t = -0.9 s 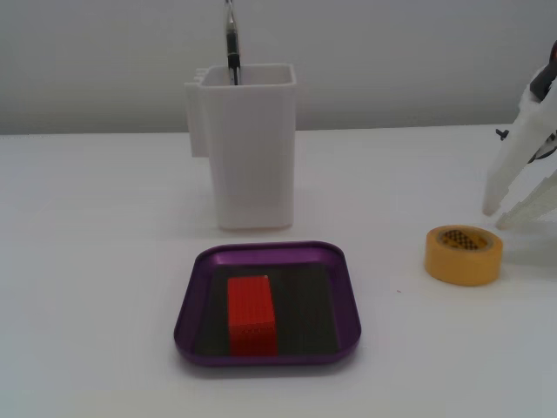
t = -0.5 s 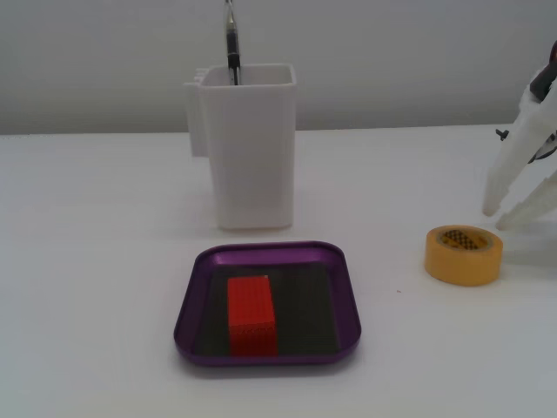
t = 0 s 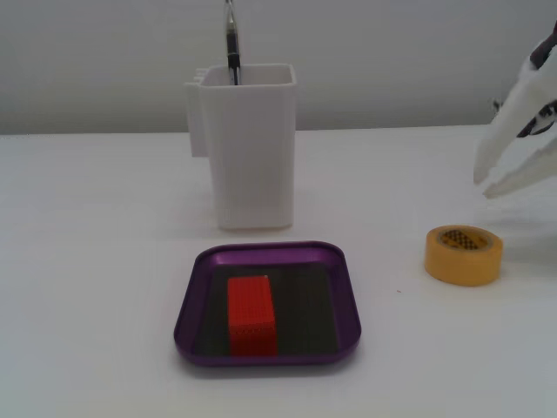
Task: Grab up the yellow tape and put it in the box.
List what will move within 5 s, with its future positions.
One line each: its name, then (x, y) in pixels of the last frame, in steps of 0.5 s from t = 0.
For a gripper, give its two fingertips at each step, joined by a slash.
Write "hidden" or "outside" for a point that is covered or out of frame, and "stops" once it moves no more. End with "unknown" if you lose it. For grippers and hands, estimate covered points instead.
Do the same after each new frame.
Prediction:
yellow tape roll: (464, 255) (464, 255) (464, 255) (464, 255) (457, 254) (473, 253) (460, 187) (375, 161) (307, 235) (289, 227) (278, 217)
white robot gripper: (478, 182)/(486, 195) (474, 204)/(509, 211) (471, 226)/(531, 227) (467, 248)/(553, 243) (463, 252)/(542, 256) (482, 256)/(534, 268) (471, 188)/(506, 207) (384, 161)/(415, 192) (317, 237)/(347, 260) (300, 230)/(327, 254) (289, 220)/(314, 245)

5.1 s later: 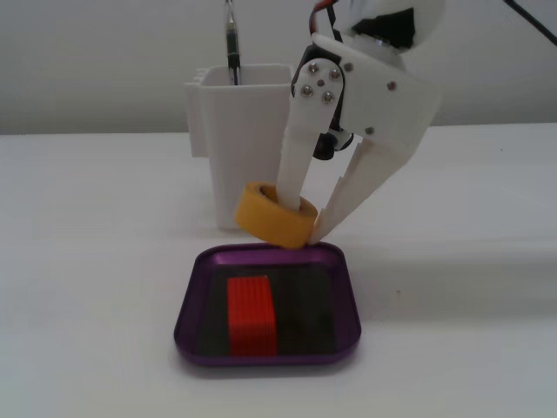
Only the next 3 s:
yellow tape roll: (276, 215) (274, 265) (272, 269) stops
white robot gripper: (286, 218)/(312, 243) (293, 231)/(324, 243) (278, 204)/(347, 221) outside (437, 153)/(483, 198) (446, 181)/(494, 226) (493, 224)/(512, 240)

